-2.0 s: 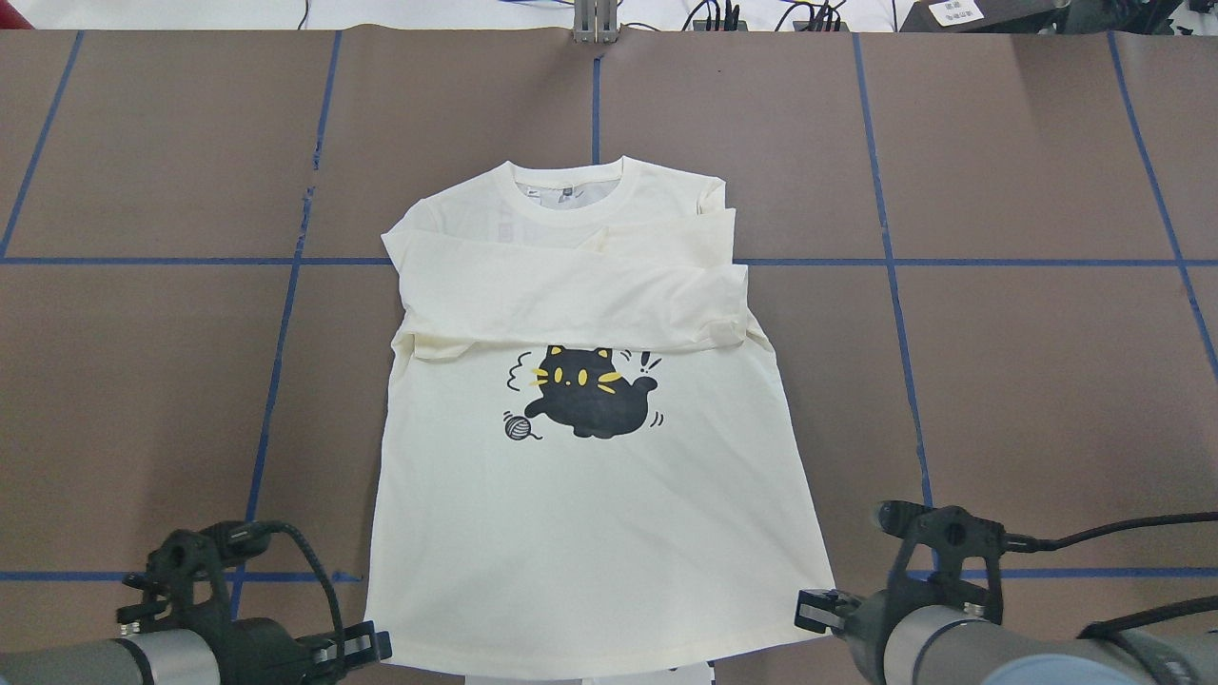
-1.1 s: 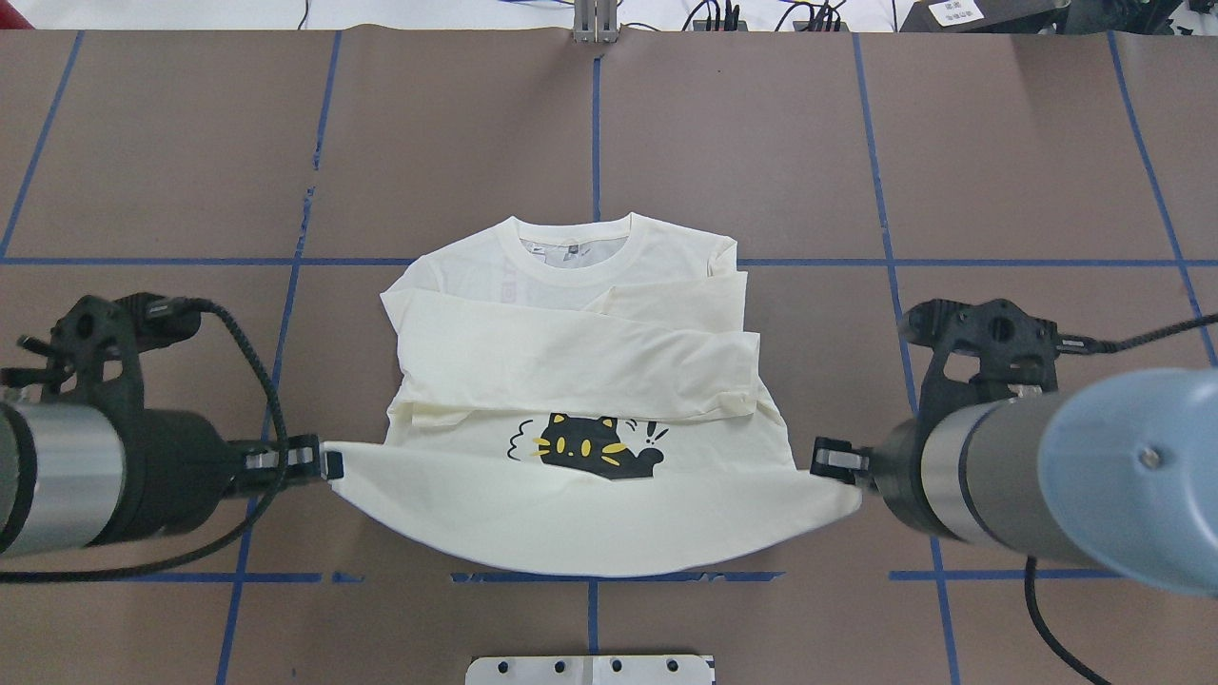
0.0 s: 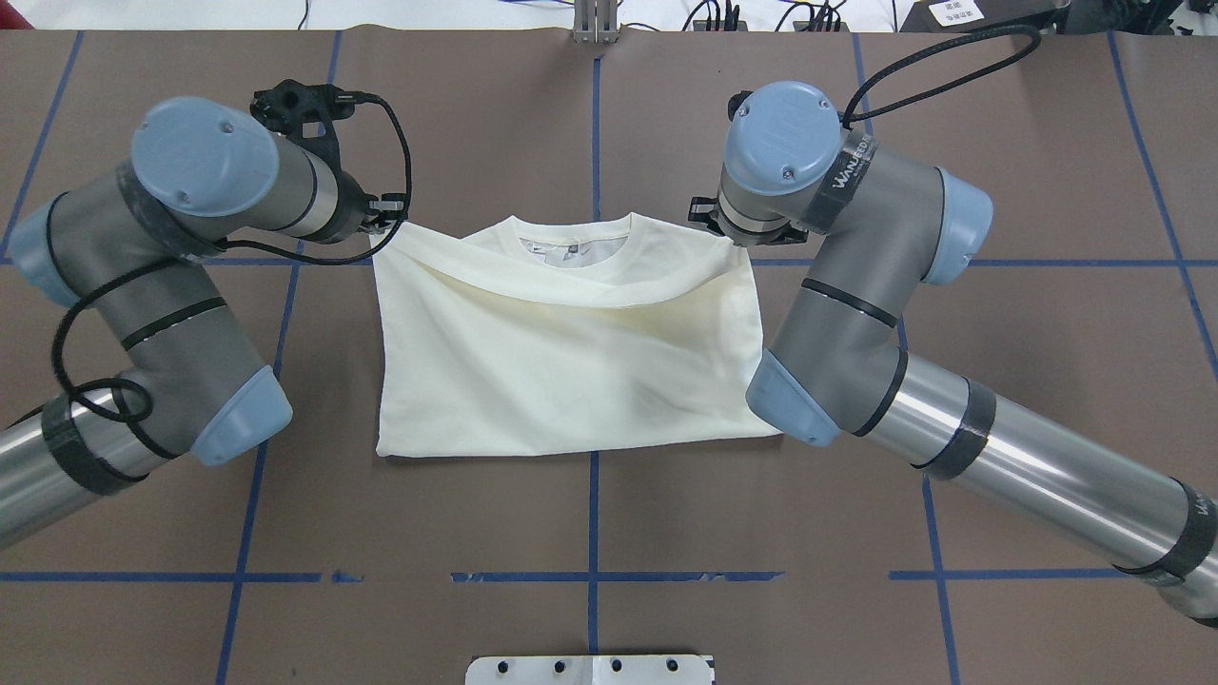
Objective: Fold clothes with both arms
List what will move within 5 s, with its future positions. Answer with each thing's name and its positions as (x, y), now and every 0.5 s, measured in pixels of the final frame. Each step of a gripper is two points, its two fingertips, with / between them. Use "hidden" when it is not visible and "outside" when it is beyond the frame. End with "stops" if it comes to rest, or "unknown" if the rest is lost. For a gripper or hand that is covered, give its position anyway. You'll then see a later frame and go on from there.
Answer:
cream cat-print shirt: (571, 342) (569, 335) (569, 335) (569, 335) (569, 335) (569, 335) (569, 335) (555, 342) (518, 337) (479, 298) (445, 255)
robot's left gripper: (377, 225)/(379, 225) (382, 224)/(384, 224) (385, 226)/(388, 226) (375, 241)/(423, 241) (361, 344)/(428, 346) (367, 403)/(414, 401) (375, 423)/(407, 422) (387, 437)/(389, 437) (309, 361)/(310, 361) (300, 183)/(301, 183) (348, 99)/(351, 100)
robot's right gripper: (741, 239)/(743, 239) (744, 233)/(745, 233) (753, 223)/(757, 224) (731, 216)/(772, 222) (723, 213)/(794, 223) (724, 213)/(796, 223) (725, 214)/(797, 224) stops

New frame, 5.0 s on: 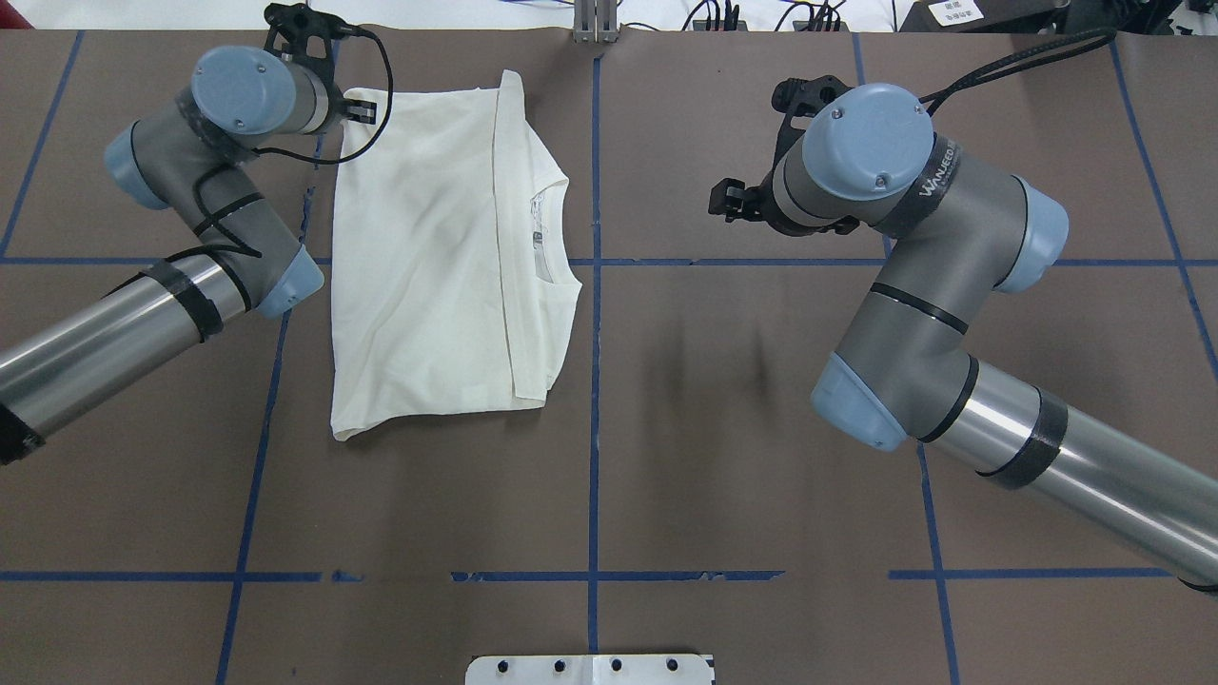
cream cat-print shirt: (445, 255) (442, 249) (442, 249) (442, 249) (442, 249) (442, 249) (442, 249) (487, 272) (556, 305) (561, 307) (566, 310)
robot's left gripper: (348, 100)/(351, 101) (340, 104)/(377, 112) (298, 116)/(358, 132) (261, 101)/(322, 122) (256, 100)/(317, 121) (255, 100)/(316, 122) (255, 100)/(316, 122) (256, 101)/(317, 122) (258, 101)/(319, 122) (249, 128)/(308, 150) (167, 205)/(231, 228)
robot's right gripper: (732, 216)/(805, 228) (675, 213)/(745, 234) (606, 226)/(667, 249) (560, 253)/(595, 268) (555, 283)/(579, 292) (557, 292)/(579, 299) (563, 293)/(565, 294) (630, 315)/(632, 316) (692, 346)/(694, 347) (676, 361)/(718, 368) (650, 377)/(727, 379)

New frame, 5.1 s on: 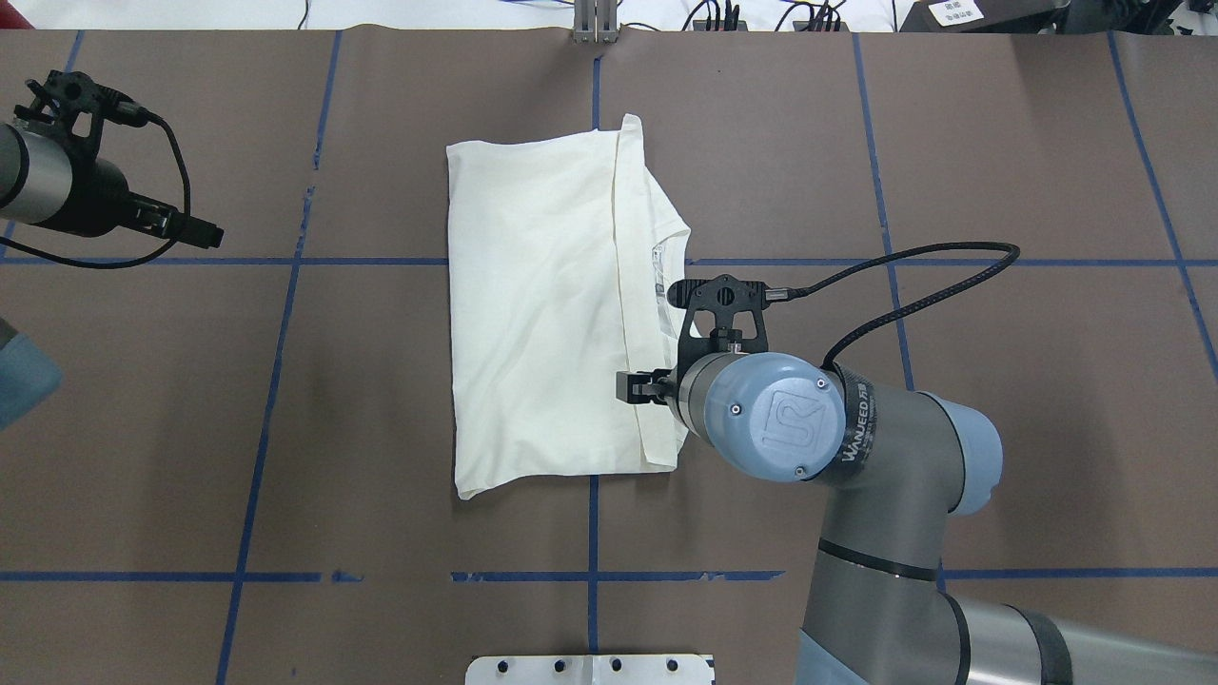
robot's right gripper: (644, 382)/(721, 383) (629, 434)/(700, 415) (635, 449)/(677, 421) (637, 464)/(671, 439) (644, 461)/(664, 446) (649, 450)/(651, 449) (679, 440)/(681, 438) (713, 449)/(717, 448) (685, 446)/(748, 430) (678, 437)/(746, 413) (682, 430)/(749, 405)

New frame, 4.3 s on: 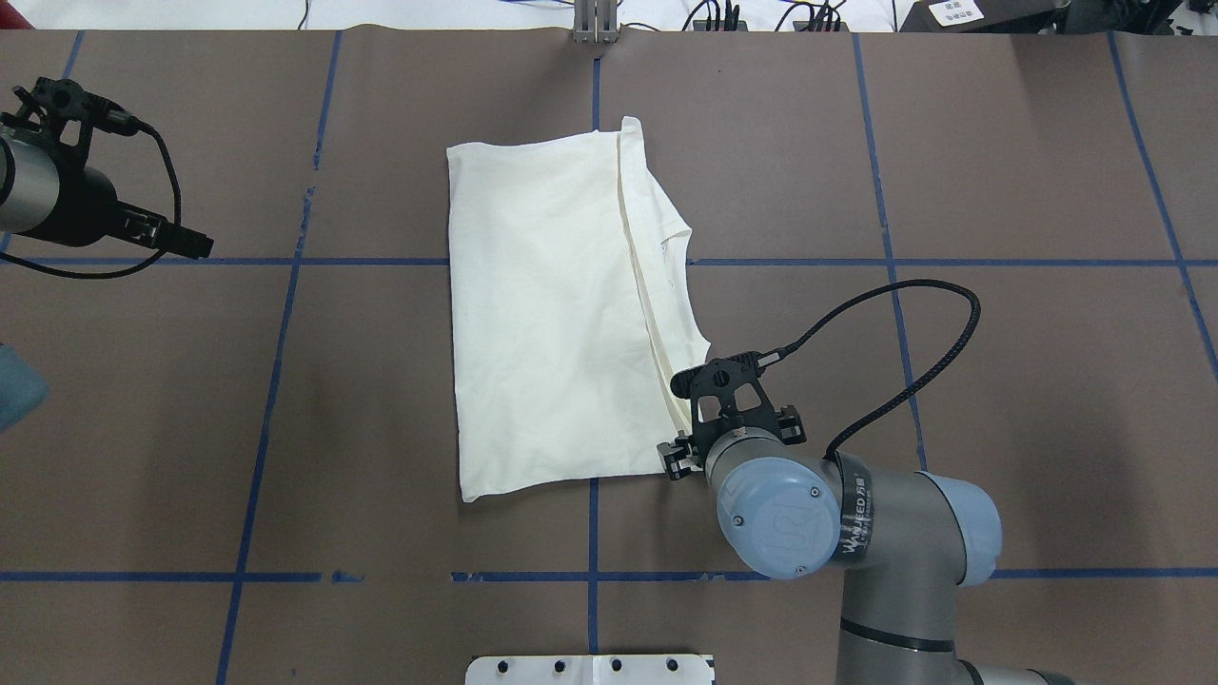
robot's left gripper: (140, 223)/(208, 248) (142, 224)/(209, 249) (144, 225)/(211, 250) (145, 224)/(212, 249) (156, 226)/(223, 250) (251, 300)/(321, 302) (352, 392)/(411, 358) (429, 440)/(462, 405) (449, 482)/(483, 448) (469, 489)/(503, 457) (472, 485)/(505, 455)
robot's right gripper: (684, 438)/(755, 417) (675, 436)/(743, 411) (694, 418)/(760, 392) (735, 388)/(800, 362) (722, 348)/(791, 330) (706, 334)/(774, 336) (751, 336)/(814, 352) stops

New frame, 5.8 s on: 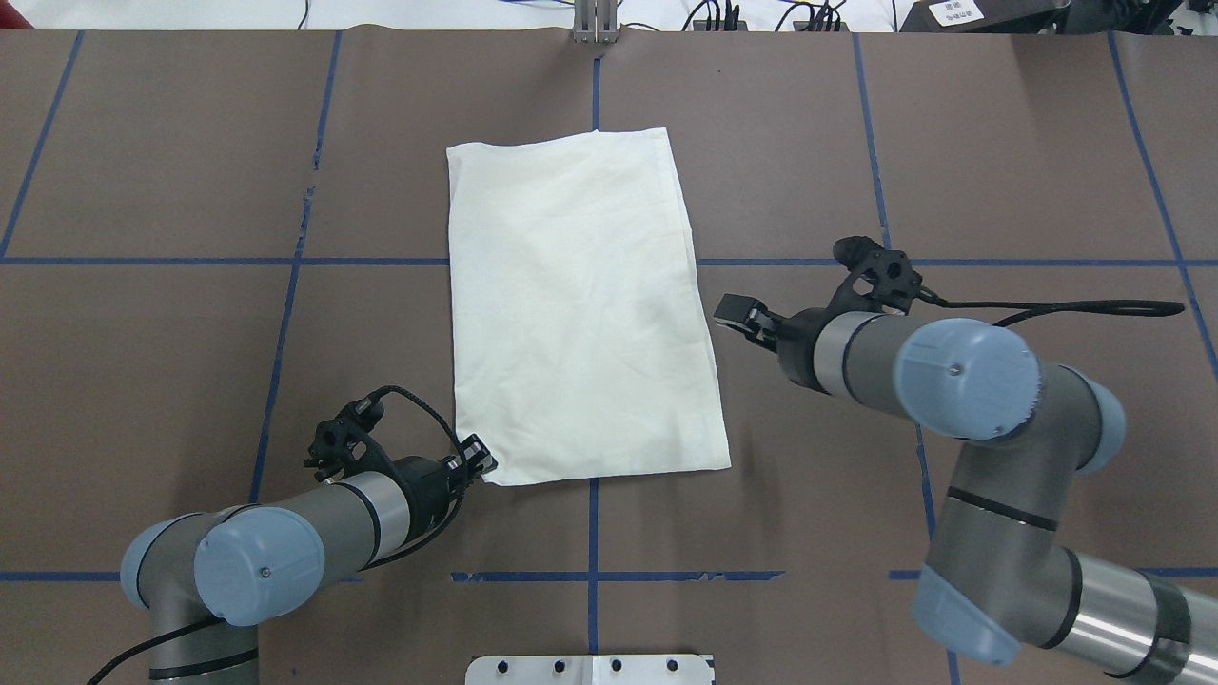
cream cat-print shirt: (580, 314) (580, 314) (580, 314) (580, 314) (580, 314) (580, 314) (580, 314) (580, 314) (589, 325) (619, 372) (641, 409)
robot's right gripper: (727, 318)/(786, 352) (670, 368)/(725, 407) (661, 392)/(704, 431) (662, 402)/(709, 444) (658, 408)/(704, 449) (654, 413)/(699, 453) (655, 418)/(690, 448) (659, 425)/(670, 436) (656, 409)/(660, 412) (683, 465)/(687, 469) (726, 518)/(731, 523)

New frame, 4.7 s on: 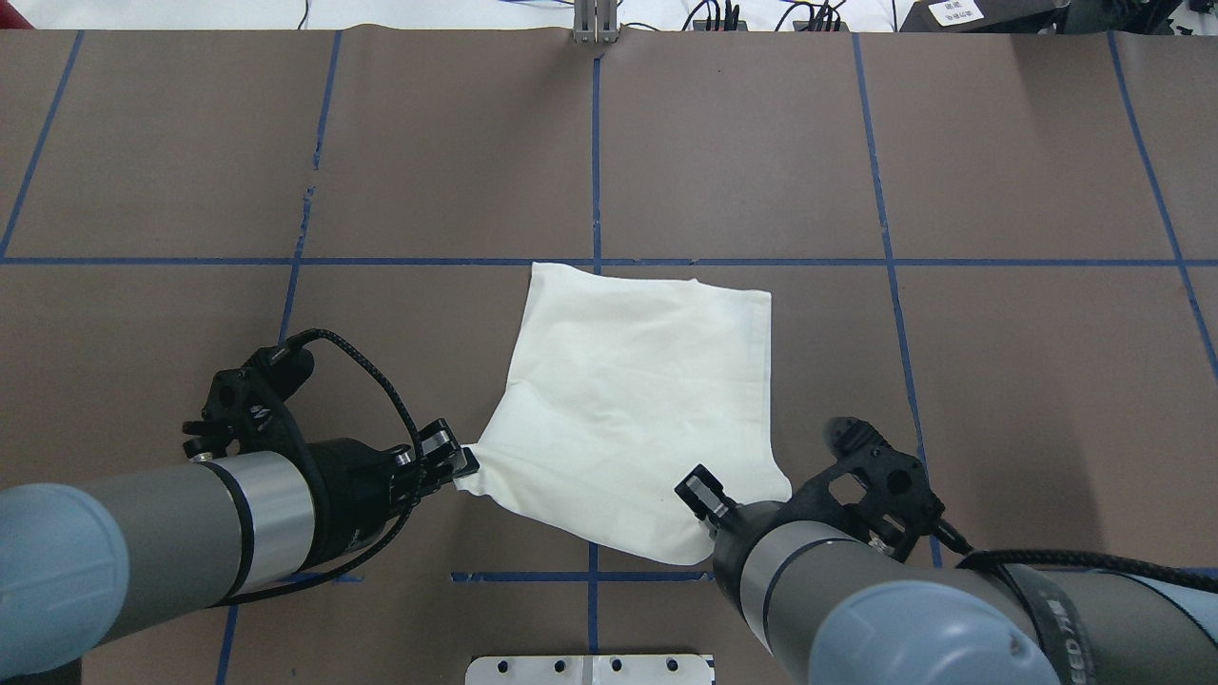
cream cat-print shirt: (639, 409) (641, 409) (641, 401) (645, 395) (648, 392) (650, 387) stops
robot's left gripper: (473, 459)/(475, 458) (488, 458)/(491, 456) (511, 384)/(514, 383) (517, 321)/(519, 319) (531, 298)/(533, 297) (533, 298)/(535, 298) (525, 302)/(551, 294) (470, 274)/(545, 266) (443, 254)/(518, 251) stops
robot's right gripper: (706, 505)/(711, 509) (731, 498)/(735, 503) (720, 411)/(725, 415) (734, 363)/(738, 367) (735, 354)/(738, 357) (728, 339)/(732, 342) (724, 329)/(743, 341) (681, 330)/(748, 357) (653, 384)/(725, 390) (663, 367)/(732, 367) (699, 272)/(767, 272)

